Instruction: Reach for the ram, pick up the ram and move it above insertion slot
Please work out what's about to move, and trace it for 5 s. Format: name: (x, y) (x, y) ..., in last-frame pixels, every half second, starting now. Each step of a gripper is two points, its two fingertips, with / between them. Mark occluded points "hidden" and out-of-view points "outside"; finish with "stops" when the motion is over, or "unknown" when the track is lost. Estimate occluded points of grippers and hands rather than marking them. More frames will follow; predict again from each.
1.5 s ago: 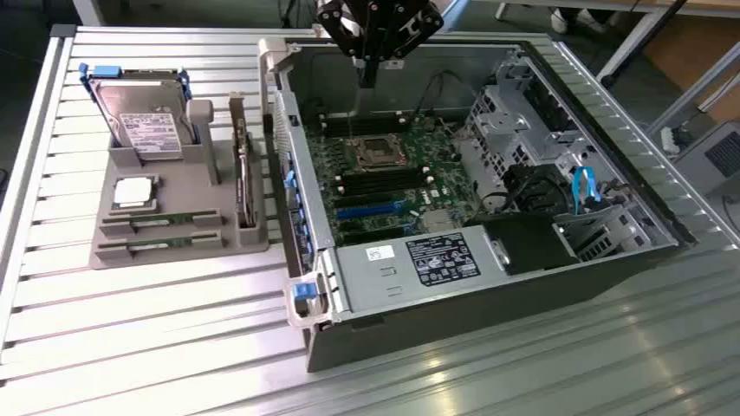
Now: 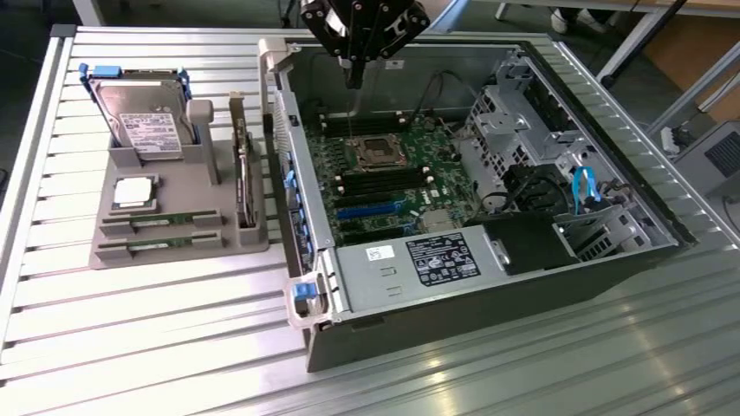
gripper: (355, 83)/(355, 83) (350, 83)/(350, 83) (344, 84)/(344, 84) (336, 84)/(336, 84) (327, 84)/(327, 84) (318, 84)/(318, 84) (311, 85)/(311, 85) (305, 85)/(305, 85) (299, 85)/(299, 85) (293, 85)/(292, 85) (284, 85)/(284, 85)

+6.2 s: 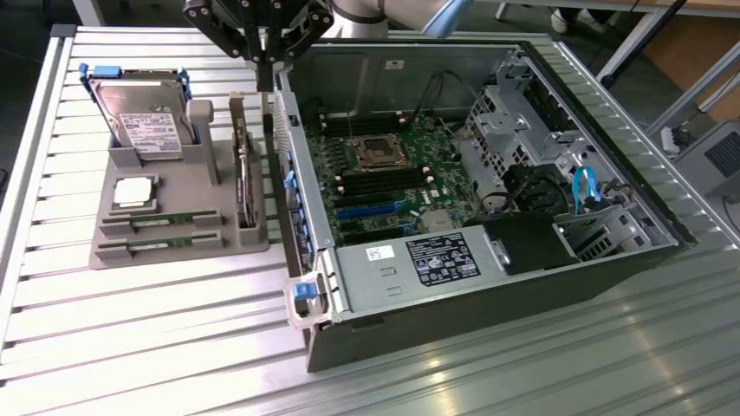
gripper: (270, 86)/(269, 86) (265, 86)/(265, 86) (258, 86)/(258, 86) (254, 86)/(254, 86) (247, 87)/(247, 87) (239, 87)/(239, 87) (233, 87)/(232, 87) (226, 87)/(226, 87) (217, 87)/(217, 87) (212, 88)/(212, 88) (208, 88)/(207, 88)

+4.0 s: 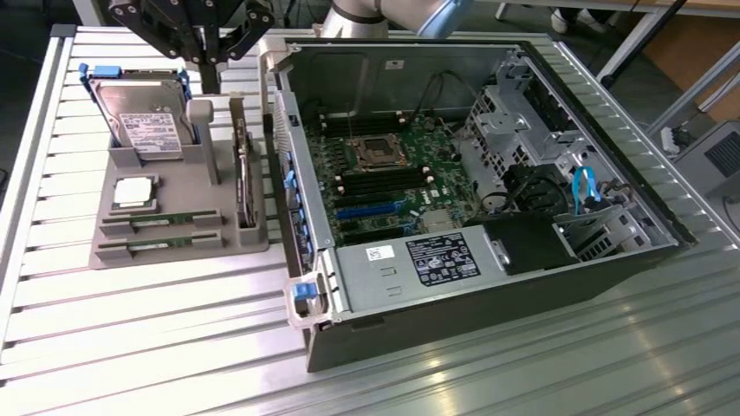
gripper: (217, 87)/(217, 87) (212, 88)/(212, 88) (208, 88)/(207, 88) (200, 88)/(200, 88) (194, 88)/(194, 88) (185, 88)/(185, 88) (171, 89)/(171, 89) (167, 89)/(167, 89) (167, 90)/(167, 90) (167, 97)/(166, 97) (167, 102)/(166, 102)

